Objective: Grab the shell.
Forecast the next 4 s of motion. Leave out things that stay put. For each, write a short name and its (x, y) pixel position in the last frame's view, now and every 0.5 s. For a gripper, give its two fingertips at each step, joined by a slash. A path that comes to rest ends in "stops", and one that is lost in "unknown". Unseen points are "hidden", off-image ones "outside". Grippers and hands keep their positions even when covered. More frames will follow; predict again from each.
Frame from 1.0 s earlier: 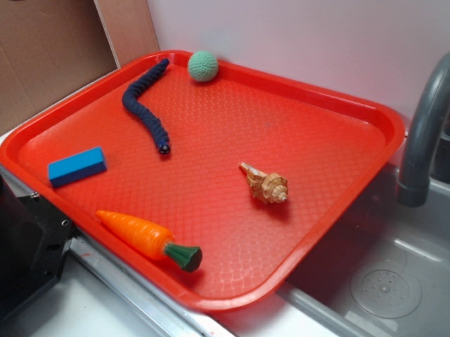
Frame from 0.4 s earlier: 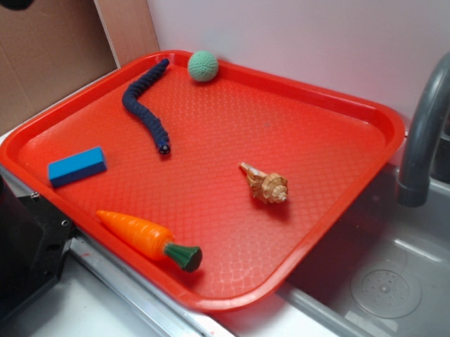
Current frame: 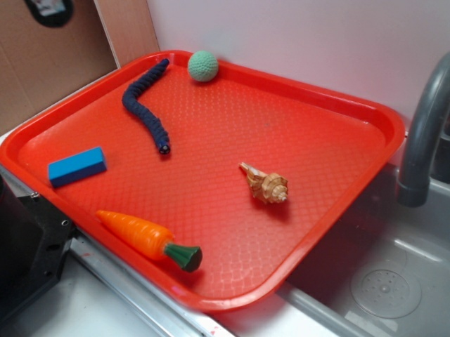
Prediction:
tan spiral seashell: (266, 185) (266, 185) (266, 185) (266, 185) (266, 185) (262, 180) (258, 175) (211, 123) (136, 38)
robot's right gripper: outside/(74, 16) outside/(152, 45) (239, 55)/(188, 96) (270, 109)/(223, 144) (292, 153)/(247, 187) (298, 181)/(253, 214) (293, 184)/(260, 209) (236, 104)/(218, 136) (149, 45)/(153, 65)

